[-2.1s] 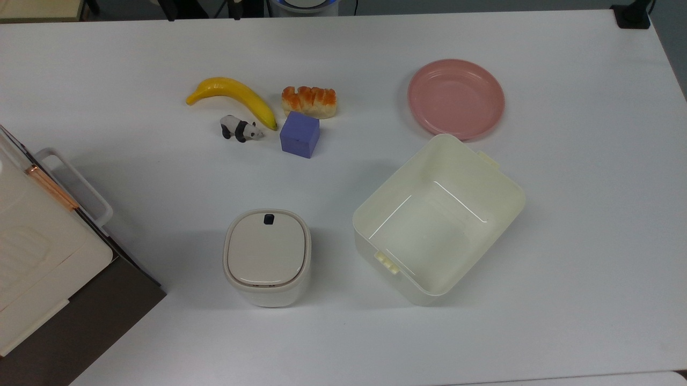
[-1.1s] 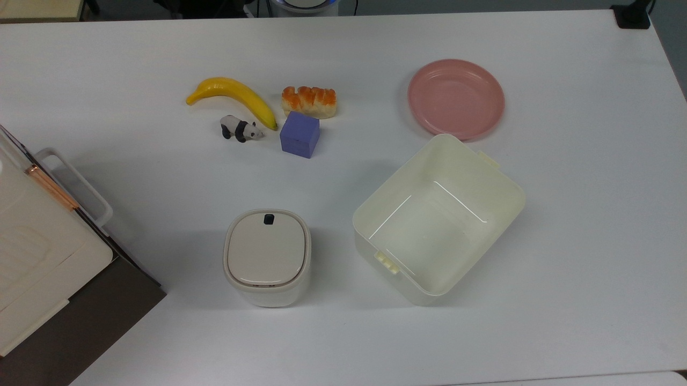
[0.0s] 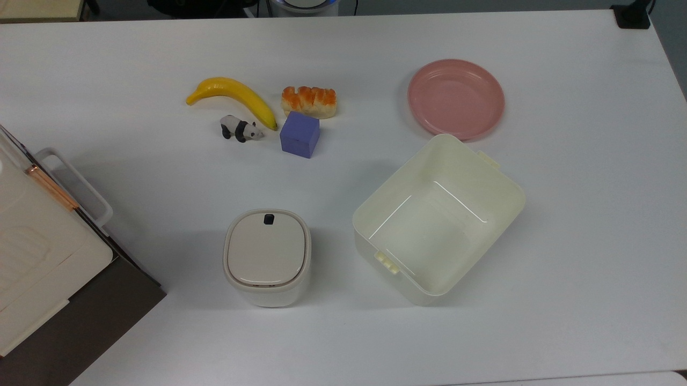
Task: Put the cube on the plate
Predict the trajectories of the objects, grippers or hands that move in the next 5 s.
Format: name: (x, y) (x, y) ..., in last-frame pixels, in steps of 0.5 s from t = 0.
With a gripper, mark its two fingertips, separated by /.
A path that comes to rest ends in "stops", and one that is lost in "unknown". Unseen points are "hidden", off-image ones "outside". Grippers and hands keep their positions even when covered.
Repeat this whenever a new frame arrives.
gripper: (184, 1)/outside (183, 2)/(246, 3) (178, 2)/(241, 3) (178, 2)/(241, 4) (178, 2)/(241, 4) (178, 2)/(240, 5) (227, 28)/(286, 27) (268, 95)/(319, 92) (281, 122)/(325, 120) (272, 127)/(312, 125) (281, 128)/(303, 126)

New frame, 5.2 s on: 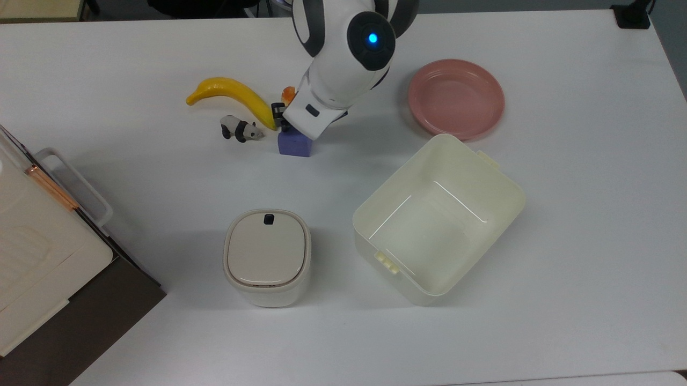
purple cube: (295, 136) (330, 124) (377, 108) (429, 90) (457, 78) (466, 70) (469, 86) stops
gripper: (284, 128)/(306, 126) (333, 107)/(342, 106) (378, 91)/(384, 91) (431, 72)/(437, 72) (462, 61)/(469, 61) (448, 61)/(483, 61) (431, 65)/(470, 66) (330, 48)/(384, 62) (191, 21)/(251, 33) (133, 2)/(192, 12) outside

